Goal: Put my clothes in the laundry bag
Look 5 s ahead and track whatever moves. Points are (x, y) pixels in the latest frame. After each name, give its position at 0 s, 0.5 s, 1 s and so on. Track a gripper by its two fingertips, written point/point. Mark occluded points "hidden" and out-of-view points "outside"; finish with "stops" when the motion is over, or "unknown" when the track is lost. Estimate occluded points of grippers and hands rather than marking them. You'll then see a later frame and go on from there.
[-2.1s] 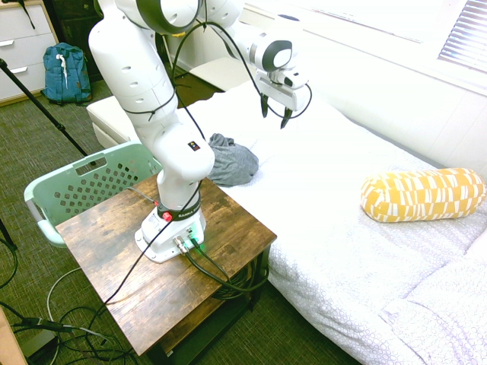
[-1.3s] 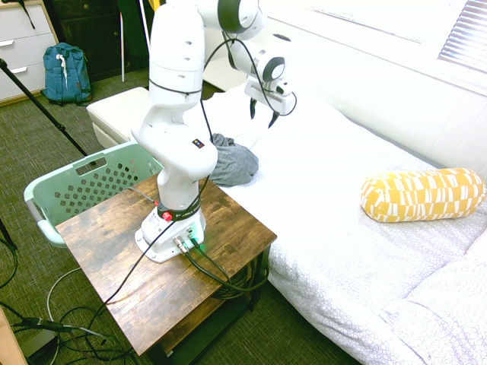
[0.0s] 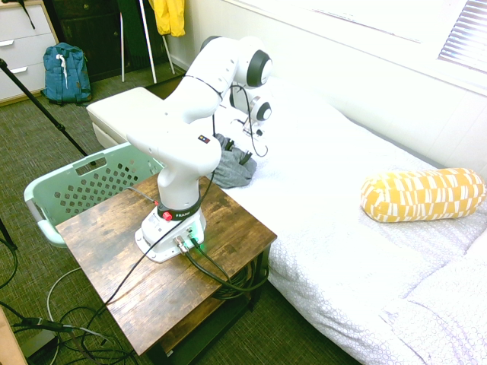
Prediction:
gray shirt: (229, 162) (229, 162) (229, 162) (229, 162) (228, 158) (209, 153) (157, 157) (134, 163) (123, 173) hidden hidden
robot gripper: (224, 154)/(240, 166) (225, 155)/(240, 168) (228, 157)/(238, 167) (231, 157)/(238, 164) (229, 147)/(235, 152) (204, 130)/(210, 134) (146, 125)/(152, 127) (117, 141)/(126, 143) (106, 159)/(118, 162) (107, 172)/(119, 173) (113, 175)/(125, 172)

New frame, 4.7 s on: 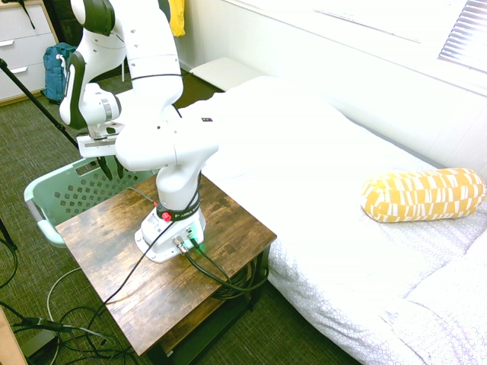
robot gripper: (110, 179)/(121, 178) (115, 172)/(129, 167) (139, 162)/(153, 159) (163, 153)/(178, 151) (185, 147)/(200, 146) (187, 156)/(201, 155) (190, 157)/(198, 156) (190, 154)/(195, 153) (181, 140)/(186, 140) (163, 149)/(168, 149) (147, 158)/(156, 158)

